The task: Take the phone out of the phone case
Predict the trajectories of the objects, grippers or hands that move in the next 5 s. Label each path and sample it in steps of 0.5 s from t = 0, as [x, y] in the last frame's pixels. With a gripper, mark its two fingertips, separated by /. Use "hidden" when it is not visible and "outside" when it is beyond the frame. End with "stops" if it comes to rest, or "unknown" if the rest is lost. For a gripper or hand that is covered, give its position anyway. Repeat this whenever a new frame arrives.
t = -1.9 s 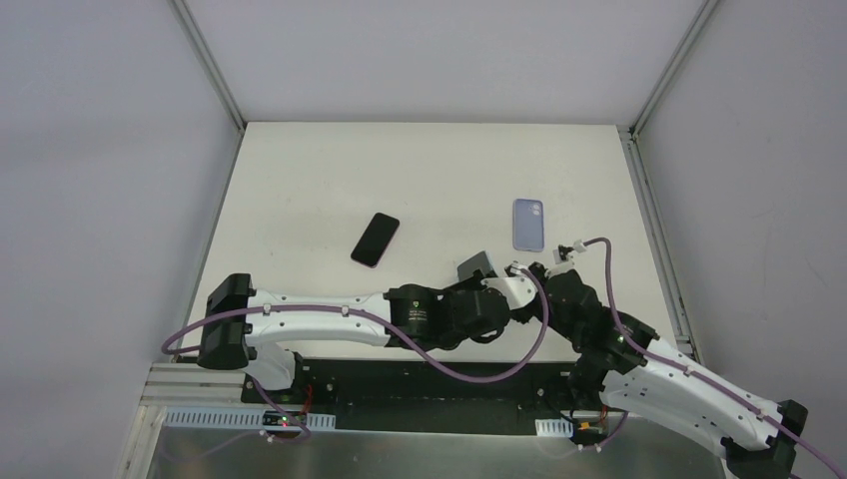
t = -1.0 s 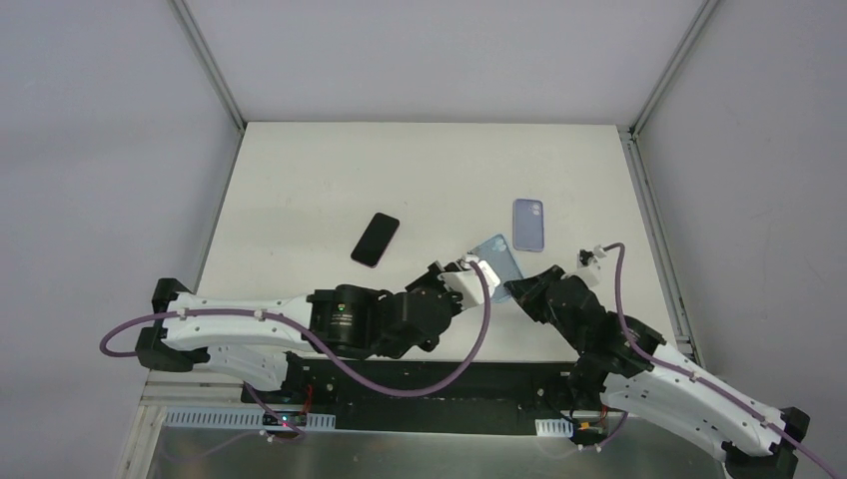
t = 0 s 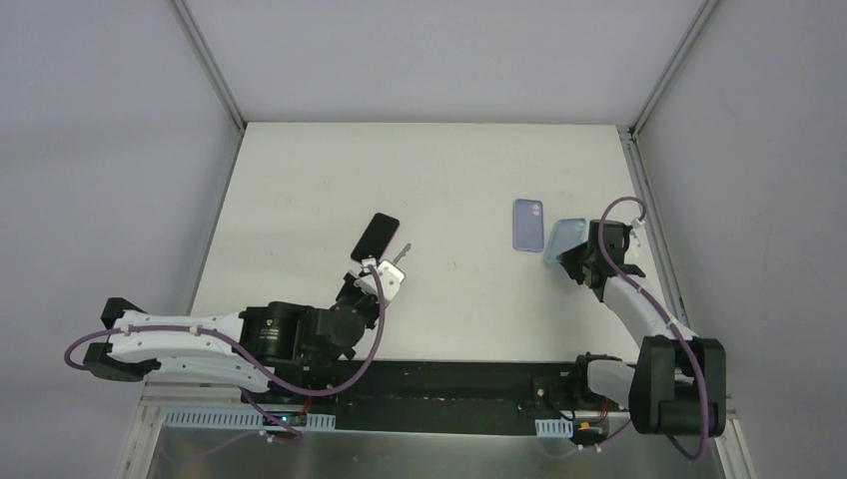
black phone: [396, 259] [400, 265] [405, 270] [408, 273] [409, 272] [409, 269] [434, 270] [435, 268] [442, 261] stops
light blue phone case: [565, 243] [562, 236] [558, 229] stops
robot's left gripper: [385, 274]/[386, 275] [387, 280]/[388, 281] [394, 284]/[395, 285] [395, 288]/[396, 288] [395, 288]/[396, 289] [399, 282]/[400, 283] [428, 281]/[428, 282] [425, 282]/[426, 283] [434, 277]/[435, 279] stops
robot's right gripper: [561, 256]/[563, 259] [555, 247]/[556, 250] [554, 247]/[555, 250] [549, 246]/[554, 255] [552, 239]/[568, 266] [527, 226]/[548, 253] [483, 261]/[497, 289] [469, 277]/[472, 283] [464, 265]/[471, 284] [454, 257]/[458, 270] [450, 257]/[450, 258]

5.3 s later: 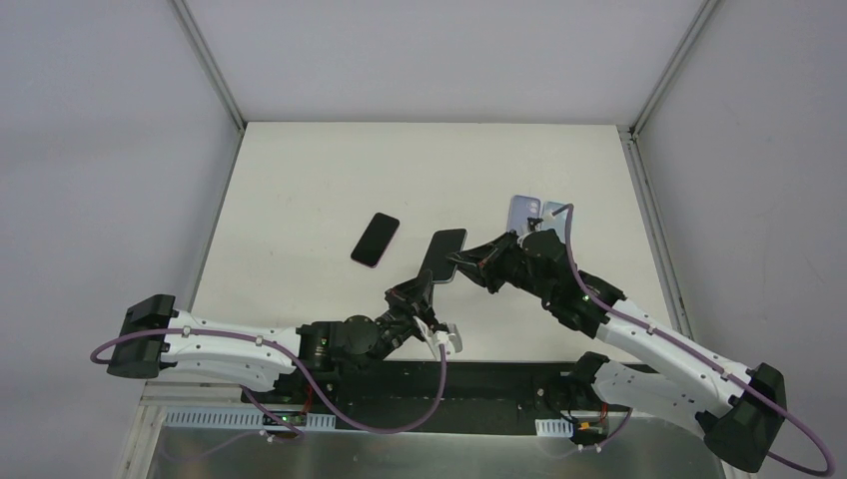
black phone: [442, 257] [449, 261] [499, 271] [485, 288] [486, 286] [483, 285] [483, 284] [483, 283] [484, 283] [450, 269] [410, 269]
robot's left gripper: [435, 274]/[435, 275] [422, 253]/[443, 287] [405, 235]/[436, 271] [447, 257]/[463, 283] [469, 264]/[475, 279] [477, 272]/[479, 276] [480, 275]/[481, 278] [480, 275]/[482, 279] [481, 276]/[481, 276] [456, 263]/[457, 263] [410, 263]/[411, 263]
robot's right gripper: [449, 258]/[449, 258] [456, 263]/[456, 263] [507, 276]/[508, 276] [493, 295]/[493, 295] [494, 294]/[494, 293] [492, 292]/[492, 292] [492, 291]/[492, 291] [492, 290]/[492, 289] [492, 289]/[492, 289] [507, 291]/[518, 286] [508, 293]/[526, 296]

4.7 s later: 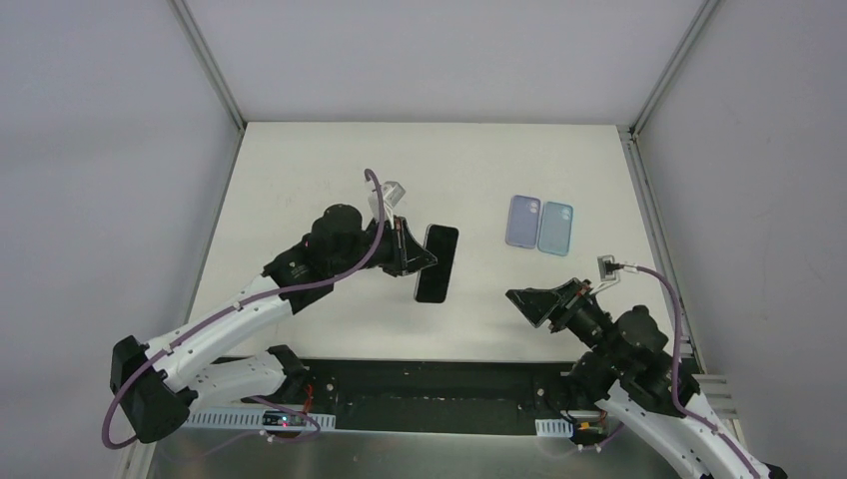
black phone: [437, 263] [408, 268] [415, 259] [414, 258] [412, 256] [412, 253] [412, 252] [415, 257] stops
robot's left gripper: [436, 257]/[437, 258] [412, 264]/[414, 264] [420, 253]/[422, 253] [417, 251]/[418, 251] [415, 248]/[416, 248] [414, 245]/[415, 246] [412, 245]/[416, 245] [408, 246]/[415, 247] [401, 247]/[412, 248] [410, 250]/[438, 268] [404, 247]/[432, 266]

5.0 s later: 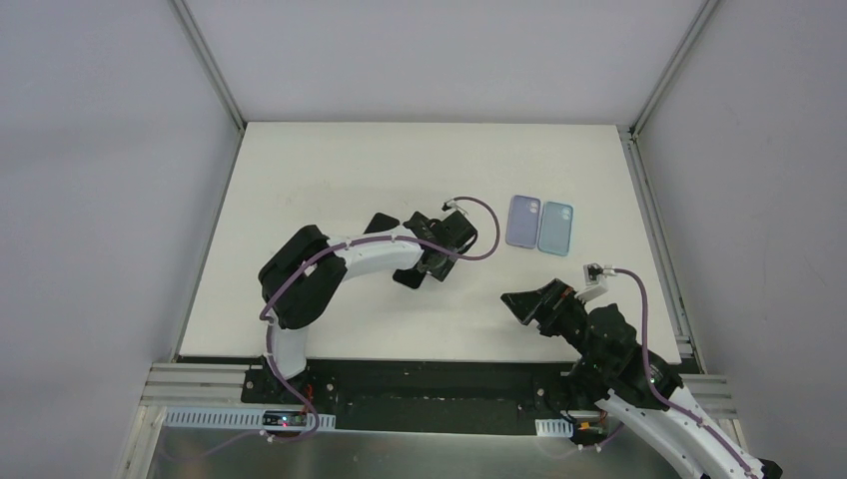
black phone: [417, 261] [408, 256] [398, 250] [392, 245] stops
robot's left gripper: [404, 246]/[432, 266] [403, 243]/[424, 259] [393, 238]/[414, 253] [385, 233]/[407, 247] [379, 230]/[406, 245] [373, 223]/[409, 236] [322, 234]/[364, 233] [275, 224]/[315, 218] [279, 222]/[317, 220] [278, 234]/[317, 231] [276, 236]/[313, 230]
robot's right gripper: [504, 296]/[525, 303] [504, 295]/[525, 303] [504, 296]/[525, 303] [504, 295]/[525, 303] [505, 295]/[526, 303] [504, 293]/[526, 302] [518, 263]/[544, 281] [575, 233]/[608, 257] [574, 225]/[607, 246] [578, 223]/[610, 243] [569, 223]/[600, 241]

